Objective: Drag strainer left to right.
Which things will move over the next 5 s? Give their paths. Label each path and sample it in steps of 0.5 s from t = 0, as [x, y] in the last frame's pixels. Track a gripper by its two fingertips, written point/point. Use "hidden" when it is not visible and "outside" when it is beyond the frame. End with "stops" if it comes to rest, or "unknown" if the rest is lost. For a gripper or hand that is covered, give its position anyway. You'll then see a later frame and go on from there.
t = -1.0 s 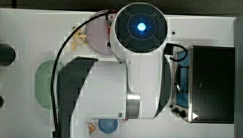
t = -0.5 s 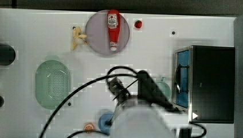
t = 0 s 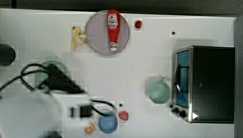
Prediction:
green oval strainer: [53, 84] [53, 84] [53, 84] [53, 84] [54, 87] [60, 87] [71, 84] [86, 82] [101, 82] [116, 82] [127, 83]
gripper: [85, 106]/[64, 87] [45, 106]/[33, 90] [41, 102]/[38, 83] [52, 97]/[51, 81] [65, 100]/[65, 85] [71, 98]/[71, 83] [81, 92]/[82, 76] [97, 88]/[99, 73] [113, 89]/[113, 74] [127, 89]/[128, 73] [138, 91]/[139, 75]

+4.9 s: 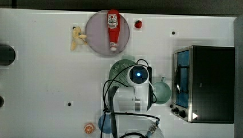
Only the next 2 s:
green oval strainer: [126, 83] [129, 83] [131, 83] stops
gripper: [135, 91]/[136, 76] [140, 89]/[141, 74] [136, 94]/[132, 78] [140, 94]/[128, 71] [141, 124]/[126, 98]

